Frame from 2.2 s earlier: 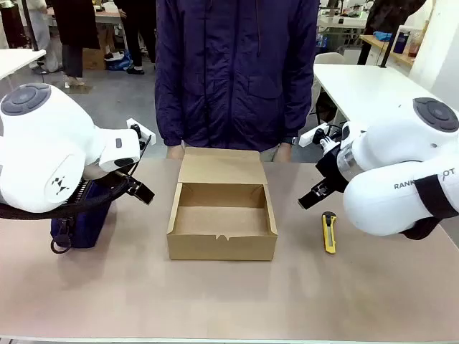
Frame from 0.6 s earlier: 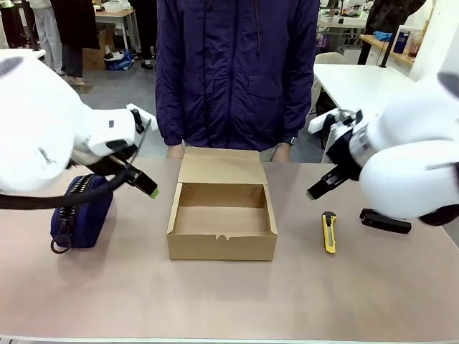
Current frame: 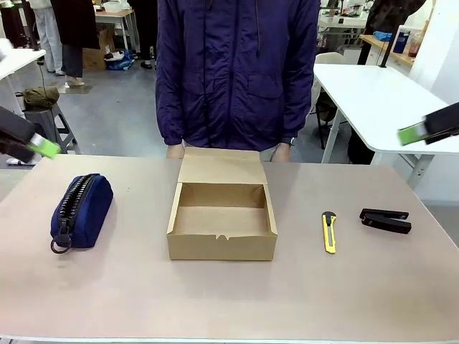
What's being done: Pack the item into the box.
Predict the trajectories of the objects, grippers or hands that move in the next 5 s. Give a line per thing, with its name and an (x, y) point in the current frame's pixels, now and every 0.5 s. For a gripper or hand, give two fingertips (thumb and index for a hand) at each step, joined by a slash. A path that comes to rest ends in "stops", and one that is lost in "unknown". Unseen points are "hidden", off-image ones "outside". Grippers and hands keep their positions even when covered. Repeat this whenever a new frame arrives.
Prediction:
hand on the left: (182, 166)/(176, 173) (182, 166)/(176, 173) (169, 160)/(155, 169) (153, 151)/(130, 163) (137, 143)/(104, 157) (133, 141)/(99, 155) (133, 141)/(99, 155) (133, 141)/(100, 155) (135, 142)/(101, 156) (136, 142)/(104, 157) (138, 143)/(106, 158)
robot's left gripper: (57, 156)/(37, 159) outside (11, 123)/(23, 157) (8, 124)/(20, 158) (8, 125)/(20, 159) outside/(10, 161) outside/(2, 163) (57, 143)/(32, 151) (88, 184)/(57, 182) (90, 206)/(59, 203) (93, 208)/(61, 204)
robot's right gripper: (422, 139)/(399, 138) outside outside outside stops

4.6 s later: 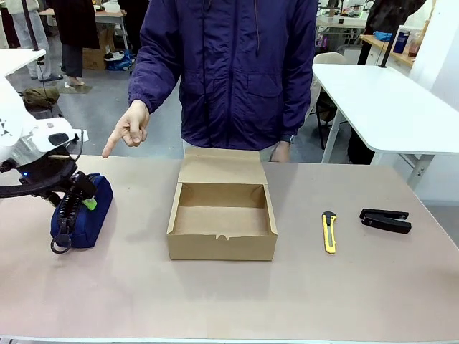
blue zippered pencil case: (82, 211) (82, 211) (81, 211) (80, 211) (76, 206) (68, 192) (102, 197) (142, 203) (180, 208) (219, 213) (218, 222)
hand on the left: (136, 142)/(104, 157) (138, 143)/(107, 158) (139, 144)/(108, 158) (138, 144)/(107, 158) (145, 141)/(120, 153) (163, 135)/(155, 142) (180, 157)/(175, 164) outside outside outside outside
hand on the right: (272, 164)/(278, 172) (274, 165)/(280, 172) (277, 165)/(282, 173) (281, 166)/(286, 174) (286, 167)/(292, 174) (292, 168)/(297, 175) (277, 165)/(283, 173) (270, 165)/(276, 173) (266, 164)/(273, 172) (263, 164)/(269, 172) (271, 165)/(277, 173)
robot's left gripper: (92, 208)/(61, 205) (93, 207)/(61, 203) (90, 207)/(69, 204) (86, 209)/(73, 207) (76, 210)/(74, 210) (65, 190)/(64, 188) (88, 196)/(89, 194) (203, 181)/(203, 179) (224, 198)/(225, 196) (219, 211)/(219, 209) (217, 224)/(217, 222)

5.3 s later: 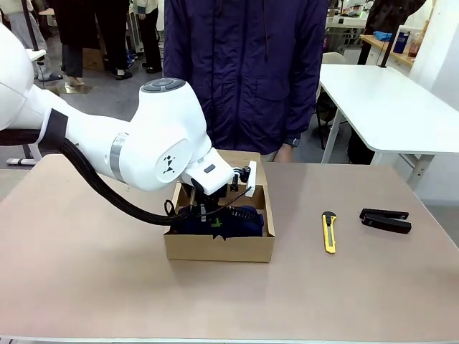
hand on the left: outside outside outside outside outside outside (191, 167)/(185, 174) (191, 167)/(185, 174) (195, 148)/(188, 155) (201, 59)/(192, 64) (184, 30)/(168, 19)
hand on the right: (275, 166)/(280, 173) (275, 166)/(281, 174) (275, 166)/(281, 174) (275, 166)/(281, 174) (275, 166)/(281, 174) (275, 166)/(281, 174) (275, 166)/(281, 174) (275, 166)/(281, 174) (279, 149)/(285, 159) (293, 66)/(298, 79) (278, 29)/(291, 19)
robot's left gripper: (217, 225)/(217, 223) (213, 237)/(217, 213) (214, 232)/(218, 207) (213, 224)/(216, 195) (178, 174)/(171, 157) (45, 107)/(38, 126) outside outside stops

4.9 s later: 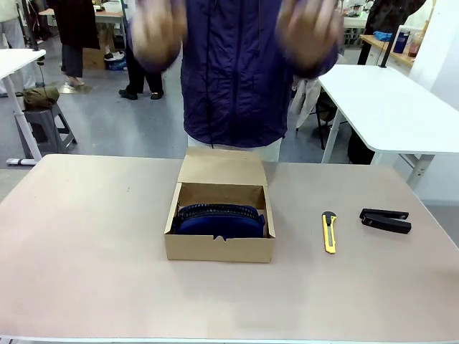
hand on the left: (182, 16)/(166, 1) (192, 88)/(176, 88) (202, 160)/(186, 174) (207, 172)/(189, 190) (204, 137)/(199, 145) (193, 151)/(189, 157) (186, 166)/(180, 173) (187, 165)/(181, 172) stops
hand on the right: (283, 14)/(296, 1) (258, 85)/(272, 88) (234, 156)/(249, 175) (229, 169)/(245, 191) (258, 134)/(262, 143) (275, 146)/(279, 153) (284, 159)/(289, 167) (286, 157)/(291, 165) (288, 154)/(293, 163) stops
robot's left gripper: outside outside outside (15, 88)/(26, 128) (86, 95)/(90, 130) (143, 134)/(138, 157) (150, 141)/(142, 162) (158, 144)/(153, 165) (167, 158)/(163, 178) (180, 161)/(179, 182) (185, 164)/(186, 180)
robot's right gripper: outside outside outside (457, 191)/outside (379, 169)/(375, 143) (323, 175)/(316, 153) (313, 180)/(306, 158) (308, 178)/(301, 157) (276, 180)/(269, 159) (262, 186)/(256, 162) (258, 185)/(253, 164)

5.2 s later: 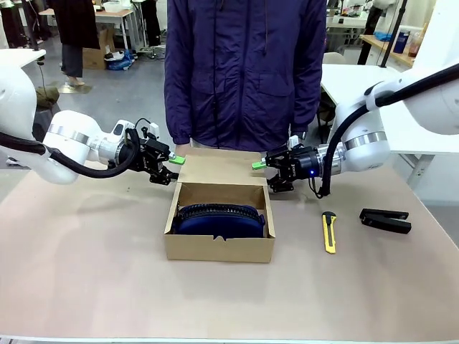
cardboard box with hinged lid: (220, 208) (220, 208) (220, 202) (220, 196) (220, 191) (220, 192) (220, 193) (220, 197) (221, 204) (221, 205) (221, 208)
hand on the right: (288, 153)/(293, 162) (288, 153)/(293, 162) (288, 153)/(293, 162) (288, 153)/(293, 162) (288, 153)/(293, 162) (287, 155)/(292, 164) (285, 158)/(290, 166) stops
robot's left gripper: (186, 166)/(187, 178) (188, 169)/(188, 179) (190, 163)/(190, 172) (193, 152)/(193, 158) (195, 151)/(195, 155) (186, 153)/(189, 155) (185, 151)/(188, 152) (182, 159)/(186, 157) (181, 165)/(186, 161) (179, 167)/(185, 161) (175, 169)/(183, 161)
robot's right gripper: (256, 185)/(252, 168) (253, 180)/(251, 169) (253, 178)/(251, 168) (257, 167)/(255, 157) (258, 161)/(257, 155) (257, 157)/(257, 152) (258, 159)/(259, 156) (258, 161)/(259, 160) (258, 166)/(259, 167) (259, 167)/(261, 169) (262, 168)/(265, 171)

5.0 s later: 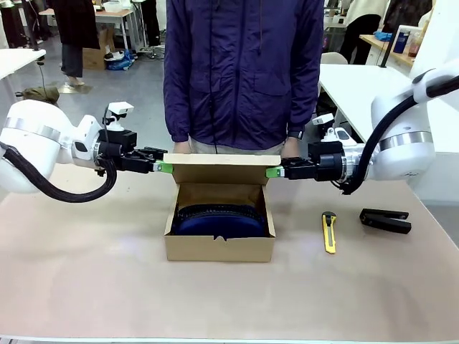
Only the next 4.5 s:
cardboard box with hinged lid: (221, 208) (221, 214) (220, 222) stops
hand on the left: (189, 159)/(183, 167) (188, 159)/(182, 167) (188, 161)/(181, 169) (186, 163)/(181, 171) (182, 166)/(176, 173) (177, 165)/(171, 173) (174, 165)/(169, 172) (171, 165)/(166, 173) (174, 166)/(168, 173) (188, 166)/(181, 173)
hand on the right: (281, 158)/(288, 166) (281, 158)/(288, 167) (281, 160)/(287, 168) (280, 161)/(286, 168) (275, 160)/(281, 168) (271, 159)/(277, 166) (269, 159)/(275, 166) (267, 161)/(274, 169) (268, 162)/(274, 170) (277, 163)/(284, 171)
robot's left gripper: (175, 169)/(183, 161) (157, 169)/(167, 157) (156, 157)/(164, 146) (181, 177)/(187, 165) (189, 201)/(192, 183) (192, 202)/(193, 183) (188, 188)/(188, 168) (160, 165)/(162, 157) (117, 128)/(114, 150) (83, 124)/(80, 157)
robot's right gripper: (262, 168)/(265, 171) (283, 164)/(287, 167) (278, 158)/(284, 155) (255, 174)/(255, 177) (252, 188)/(250, 196) (251, 193)/(250, 203) (259, 185)/(260, 195) (296, 167)/(299, 164) (336, 186)/(341, 163) (389, 185)/(400, 152)

